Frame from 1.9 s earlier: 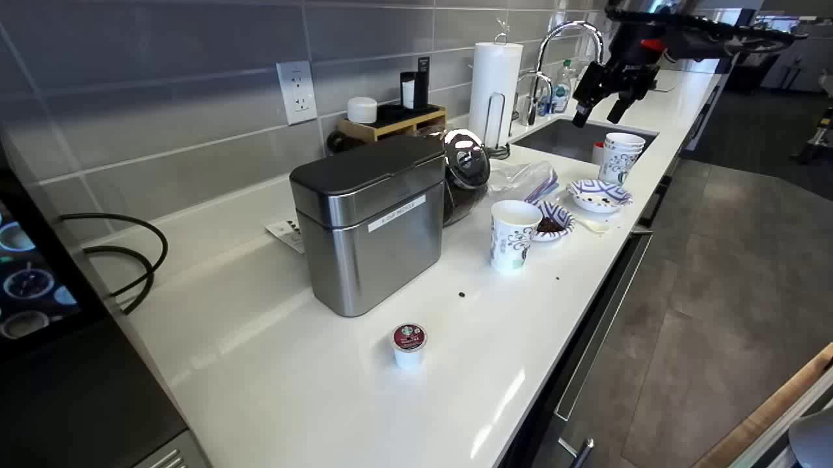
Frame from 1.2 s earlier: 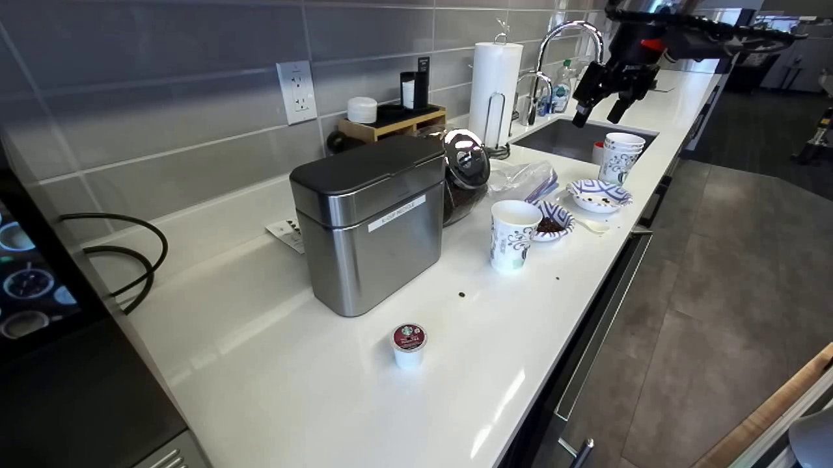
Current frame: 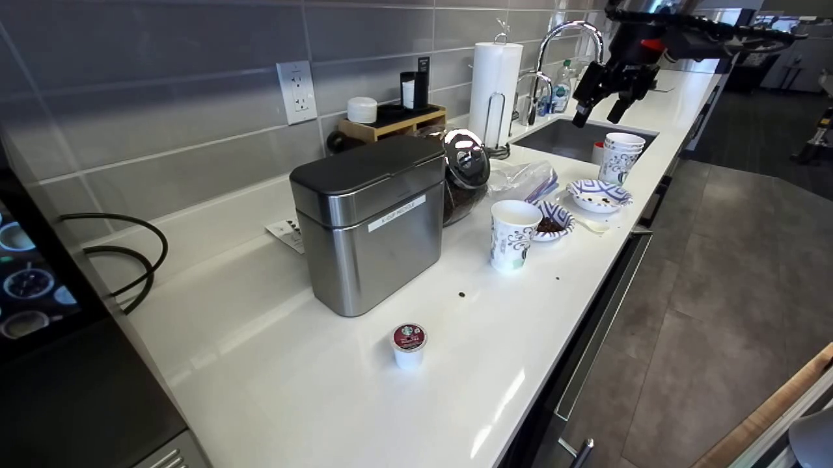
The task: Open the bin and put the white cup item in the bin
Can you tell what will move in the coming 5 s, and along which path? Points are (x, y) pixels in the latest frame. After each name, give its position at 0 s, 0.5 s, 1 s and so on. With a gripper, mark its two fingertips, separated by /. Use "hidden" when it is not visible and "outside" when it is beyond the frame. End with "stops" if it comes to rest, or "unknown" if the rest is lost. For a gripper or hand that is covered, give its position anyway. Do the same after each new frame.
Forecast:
gripper: (610, 121)/(578, 126) (610, 121)/(578, 126) (605, 126)/(573, 130) (574, 134)/(533, 134) (529, 145)/(479, 131) (493, 161)/(443, 141) (490, 165)/(439, 144) (470, 169)/(417, 142) (439, 175)/(388, 144) (418, 175)/(368, 140) (409, 175)/(360, 135)

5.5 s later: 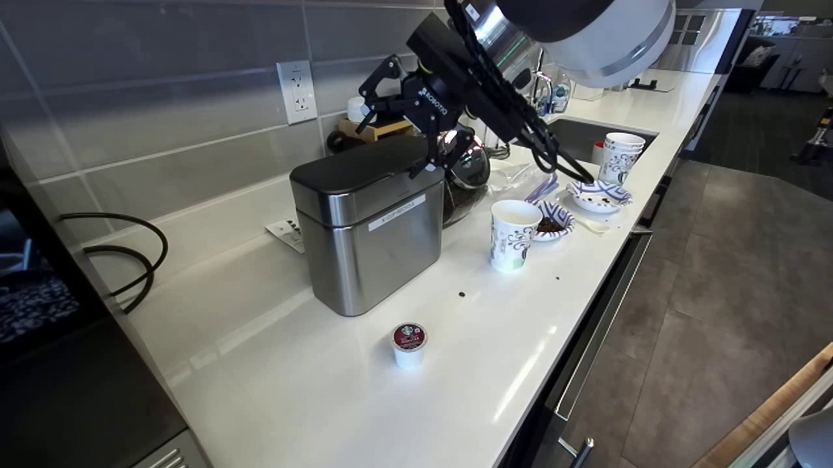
steel bin with hinged lid: (370, 221) (368, 220) (367, 218) (367, 217) (367, 216) (366, 209) (362, 199) (358, 196) (355, 195) stops
gripper: (408, 174)/(360, 134) (407, 171)/(360, 130) (402, 155)/(355, 111) (395, 137)/(347, 94) (391, 144)/(341, 110) (383, 129)/(332, 99) (369, 114)/(318, 91) (361, 107)/(310, 88) (352, 100)/(300, 81) (336, 93)/(283, 71) (334, 91)/(280, 69)

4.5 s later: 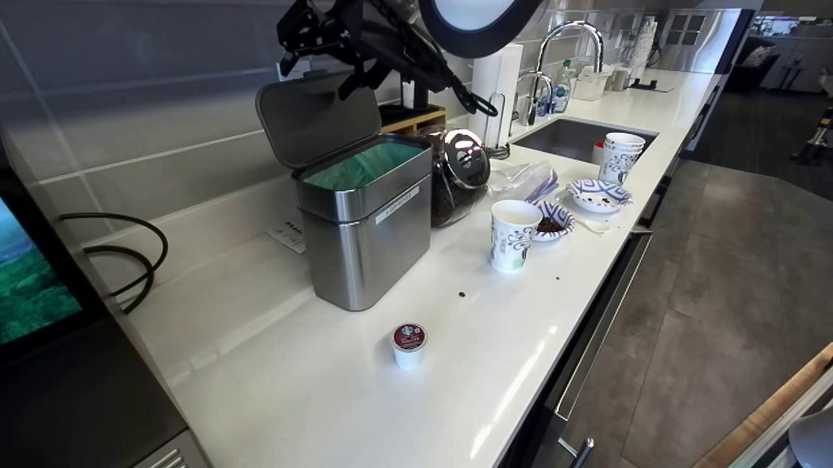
gripper: (337, 93)/(283, 71) (333, 91)/(279, 68) (342, 92)/(283, 72) (398, 97)/(340, 89) (438, 147)/(388, 149) (475, 205)/(430, 219) (490, 231)/(449, 250) (491, 236)/(450, 255) (485, 251)/(445, 272) (471, 264)/(428, 288) (466, 264)/(423, 289)

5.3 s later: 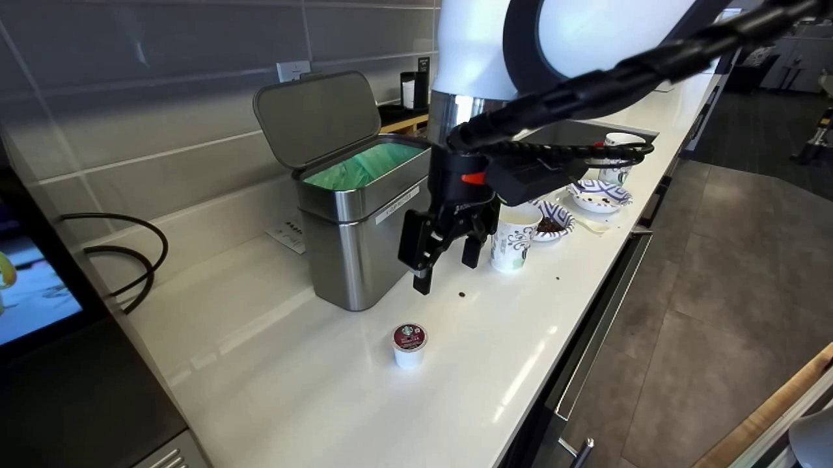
gripper: (466, 264)/(423, 289) (474, 271)/(434, 298) (482, 285)/(444, 317) (468, 290)/(429, 320) (452, 293)/(414, 325) (434, 304)/(395, 340) (422, 315)/(384, 354) (418, 319)/(381, 359) (415, 331)/(386, 363) (411, 340)/(394, 360) (407, 335)/(390, 351)

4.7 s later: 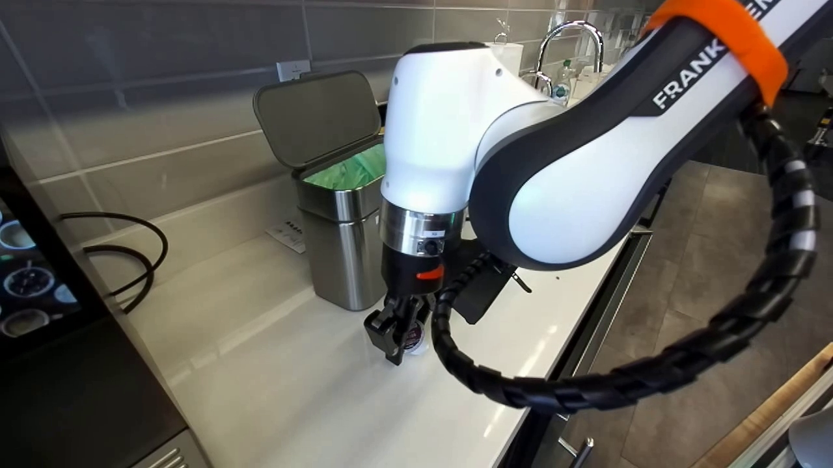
white coffee pod with red top: (411, 339) (403, 322) (397, 287) (408, 212) (407, 138) (390, 113) (372, 116) (359, 120) hidden hidden hidden
gripper: (410, 340)/(394, 358) (402, 326)/(384, 341) (393, 297)/(372, 308) (405, 222)/(382, 227) (407, 139)/(385, 138) (383, 118)/(363, 116) (362, 123)/(342, 122) (355, 126)/(337, 126) (367, 122)/(331, 120) (372, 119)/(330, 117) (402, 136)/(359, 135)

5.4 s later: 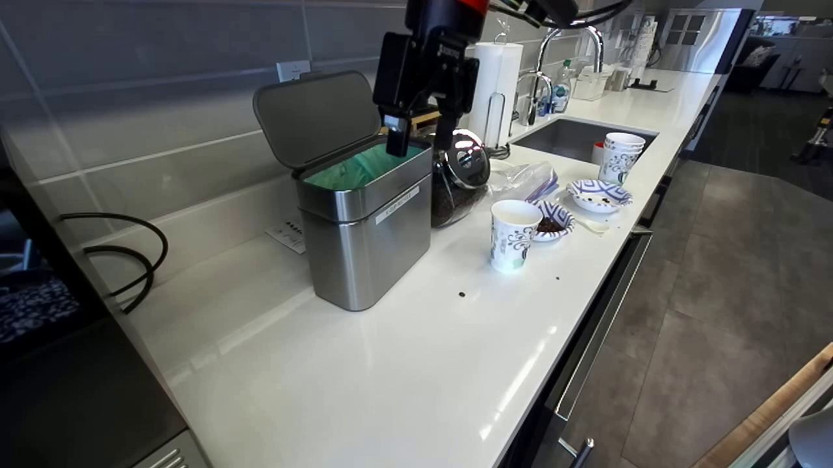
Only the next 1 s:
gripper: (442, 149)/(401, 156) (486, 136)/(451, 159) (499, 115)/(460, 143)

